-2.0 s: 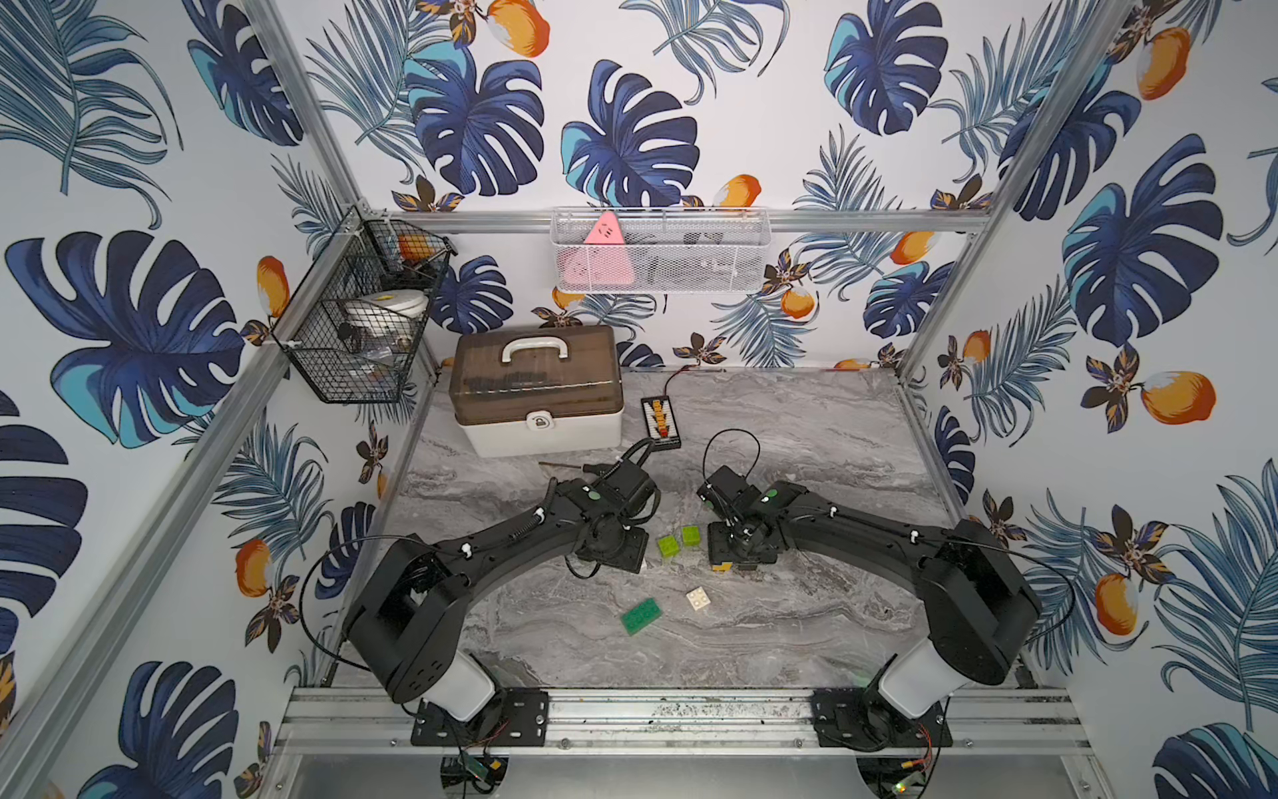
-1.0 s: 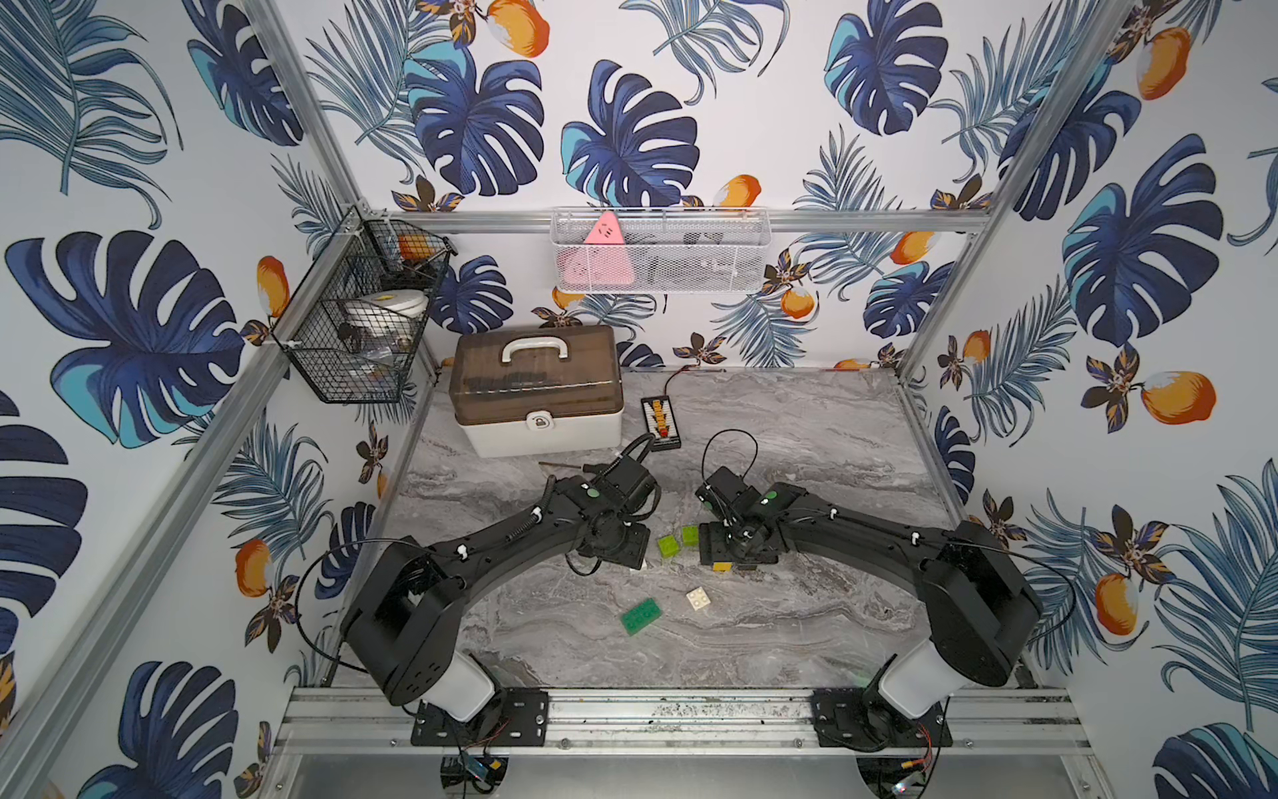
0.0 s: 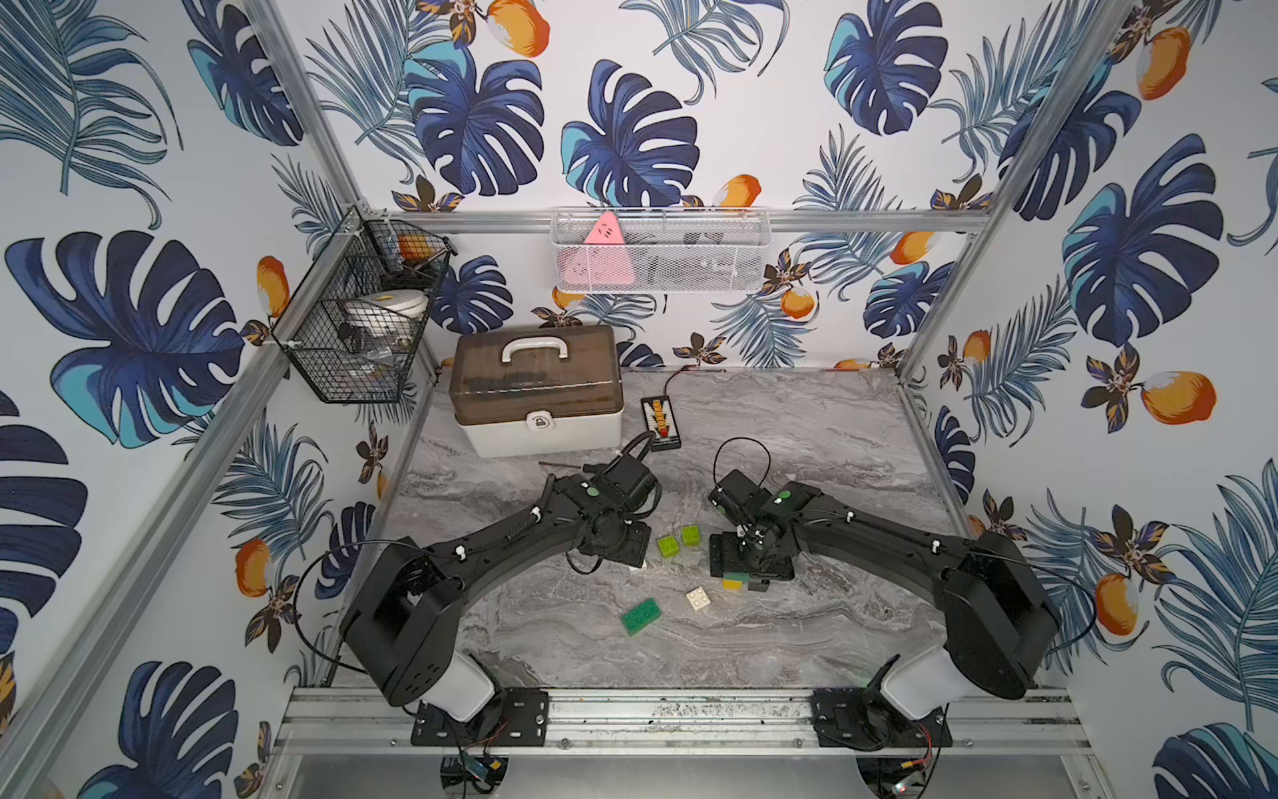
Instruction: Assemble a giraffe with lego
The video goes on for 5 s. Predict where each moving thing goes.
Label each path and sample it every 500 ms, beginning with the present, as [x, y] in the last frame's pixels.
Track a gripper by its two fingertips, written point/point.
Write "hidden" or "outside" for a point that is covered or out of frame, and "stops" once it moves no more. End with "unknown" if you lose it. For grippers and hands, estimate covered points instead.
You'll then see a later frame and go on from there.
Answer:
robot's left gripper: [609, 546]/[641, 554] [611, 547]/[643, 555] [618, 549]/[650, 559] [620, 546]/[652, 556] [628, 537]/[661, 547] [642, 537]/[674, 548] [651, 541]/[680, 557] [660, 542]/[680, 553] [653, 551]/[681, 567] [654, 555]/[676, 570] [657, 562]/[679, 577]
robot's right gripper: [716, 570]/[764, 572] [727, 559]/[776, 564] [749, 566]/[796, 576] [746, 567]/[788, 576] [742, 556]/[786, 566] [748, 550]/[797, 561] [753, 559]/[804, 568] stops

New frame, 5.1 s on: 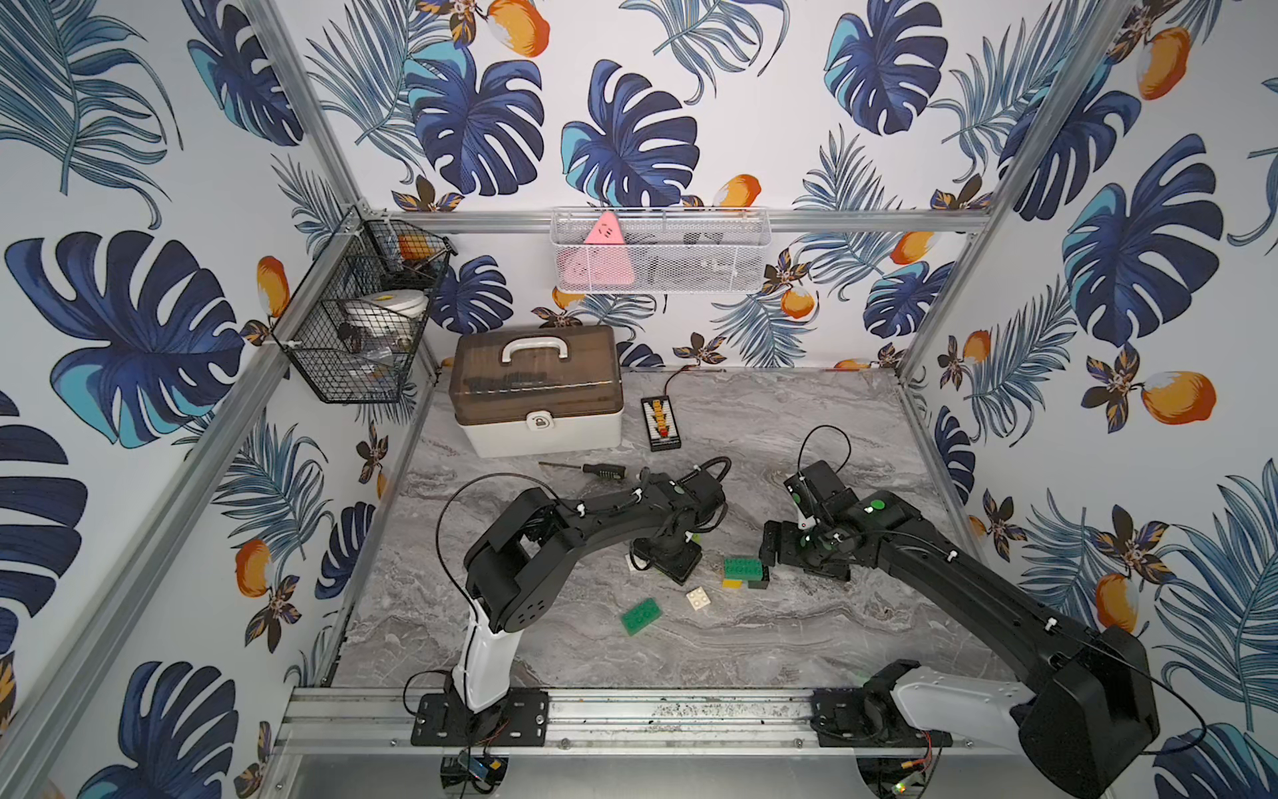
robot's left gripper: [654, 560]/[681, 578] [664, 564]/[675, 571] [685, 537]/[701, 544] [725, 562]/[743, 567] stops
robot's right gripper: [761, 554]/[811, 565] [762, 553]/[812, 564] [771, 545]/[821, 558] [787, 543]/[832, 568] [790, 550]/[834, 577] stops

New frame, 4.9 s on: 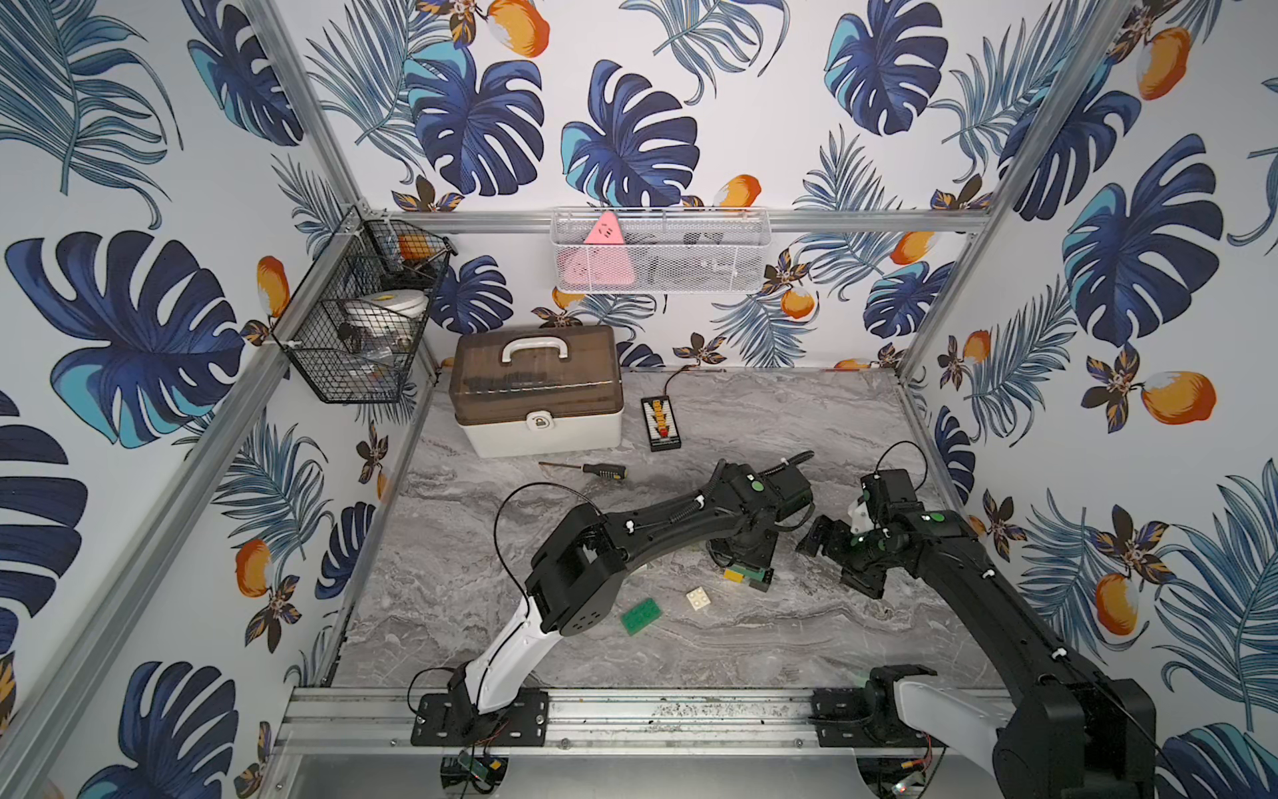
robot's left gripper: [730, 563]/[746, 569] [729, 563]/[746, 570] [731, 558]/[750, 566] [728, 556]/[754, 566] [723, 553]/[756, 568] [730, 553]/[758, 567] [736, 557]/[754, 566] [738, 560]/[754, 569] [735, 562]/[751, 572] [718, 549]/[734, 558] [703, 543]/[732, 556]
robot's right gripper: [798, 548]/[841, 578] [802, 533]/[845, 563] [808, 531]/[851, 560] [809, 530]/[852, 560] [808, 530]/[851, 560] [808, 529]/[851, 559] [808, 529]/[851, 558] [808, 526]/[851, 555] [807, 527]/[850, 556] [806, 519]/[850, 548] [810, 515]/[853, 542]

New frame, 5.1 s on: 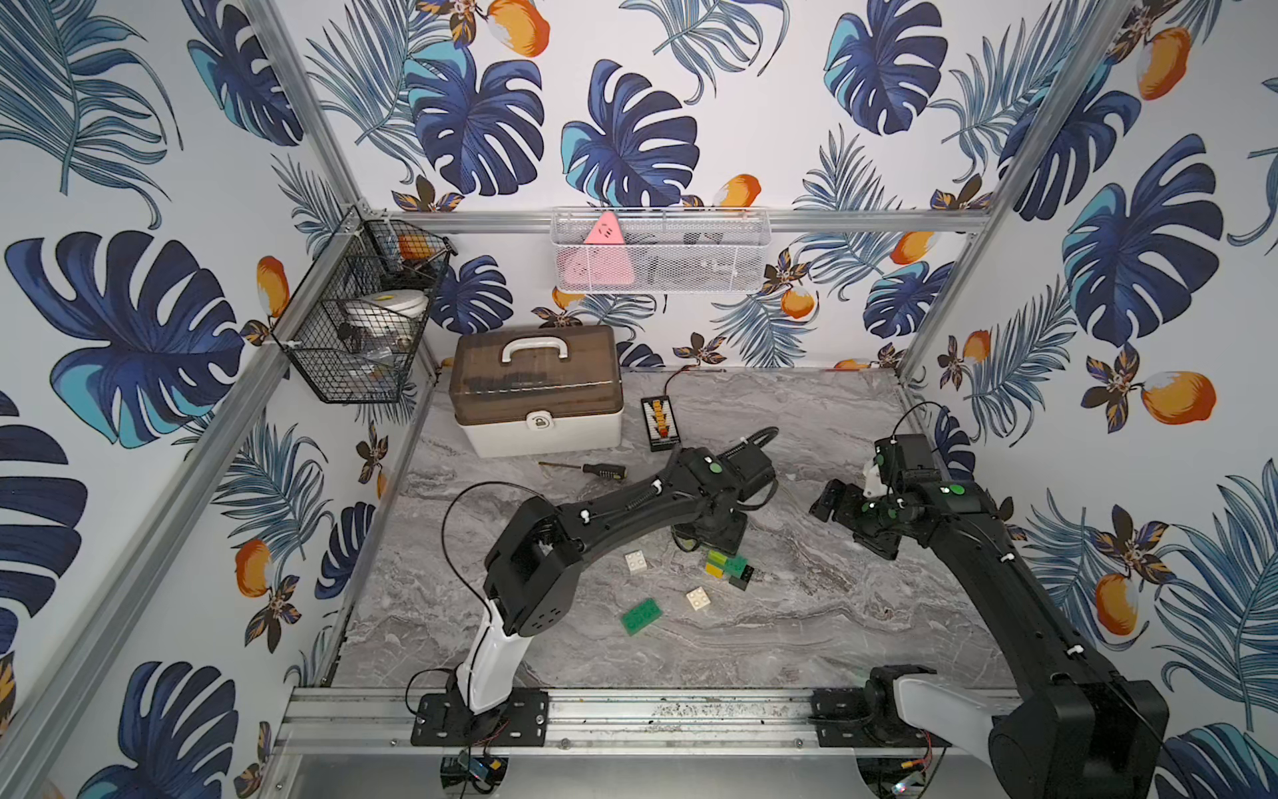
robot's left gripper: [696, 534]/[727, 545] [628, 511]/[660, 512] [565, 524]/[597, 519] [570, 528]/[602, 524] [569, 529]/[601, 524] [569, 530]/[600, 526] [569, 529]/[600, 525] [568, 531]/[599, 527] [574, 534]/[605, 532] stops
robot's right gripper: [812, 510]/[856, 537] [720, 498]/[769, 503] [665, 521]/[709, 518] [673, 538]/[705, 535] [680, 541]/[702, 538] [681, 535]/[702, 532] [685, 535]/[701, 532] [697, 512]/[713, 505] [716, 540]/[729, 529] stops

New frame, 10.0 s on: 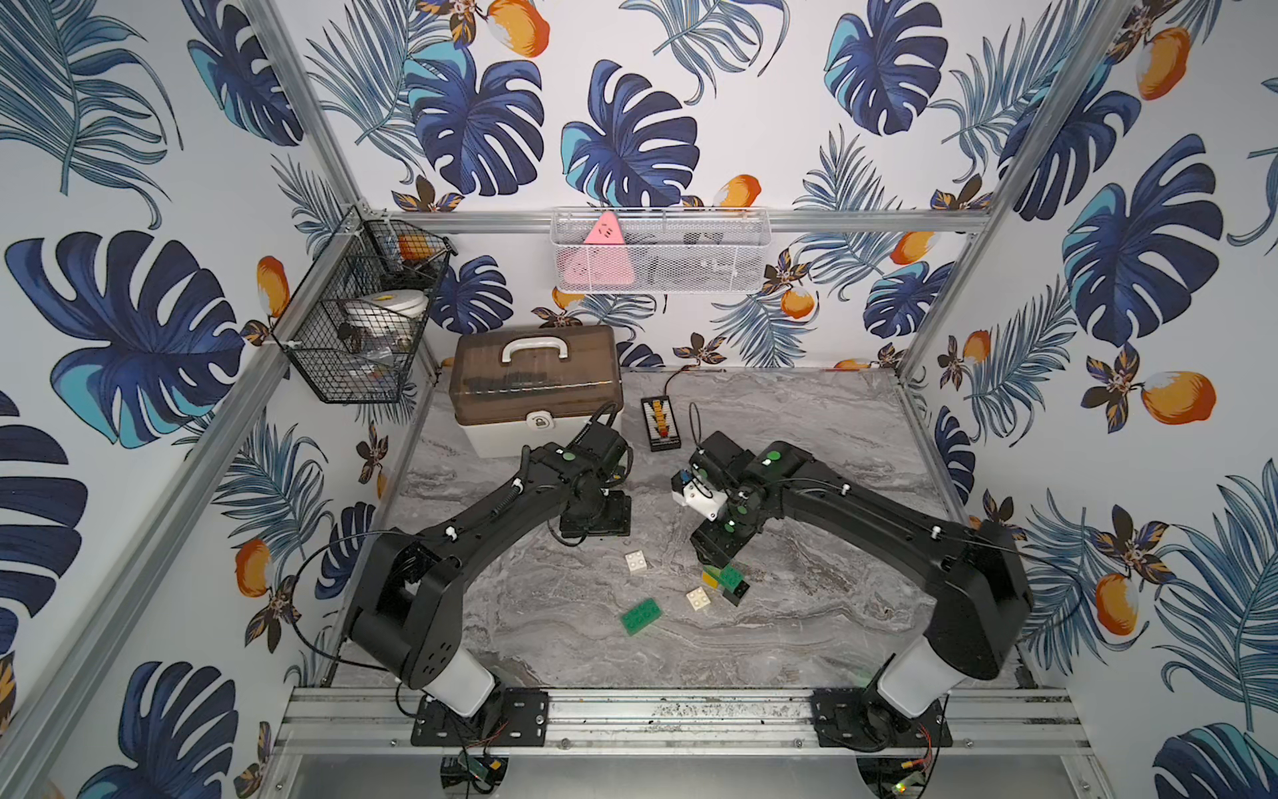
robot's left gripper: [590, 532]/[627, 530] [624, 549]/[661, 553] [619, 559]/[655, 561] [629, 566]/[650, 566] [645, 538]/[661, 540] [719, 538]/[733, 551] [725, 541]/[737, 555] [718, 543]/[730, 557] stops
robot's right gripper: [702, 561]/[726, 534] [737, 561]/[778, 561] [752, 569]/[791, 584] [752, 563]/[790, 579] [755, 561]/[791, 579] [763, 567]/[799, 587] stops

